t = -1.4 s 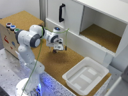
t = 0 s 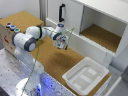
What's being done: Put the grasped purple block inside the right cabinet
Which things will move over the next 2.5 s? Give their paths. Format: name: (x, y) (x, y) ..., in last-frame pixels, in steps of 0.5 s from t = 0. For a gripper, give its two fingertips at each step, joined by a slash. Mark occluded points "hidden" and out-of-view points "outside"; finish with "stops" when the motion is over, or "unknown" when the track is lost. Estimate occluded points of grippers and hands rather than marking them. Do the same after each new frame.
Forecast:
purple block: (59, 48) hidden hidden hidden hidden (96, 40)
gripper: (62, 46)/(59, 45) (71, 39)/(69, 38) (83, 36)/(80, 35) (92, 37)/(89, 37) (96, 37)/(94, 36) (99, 38)/(96, 37)

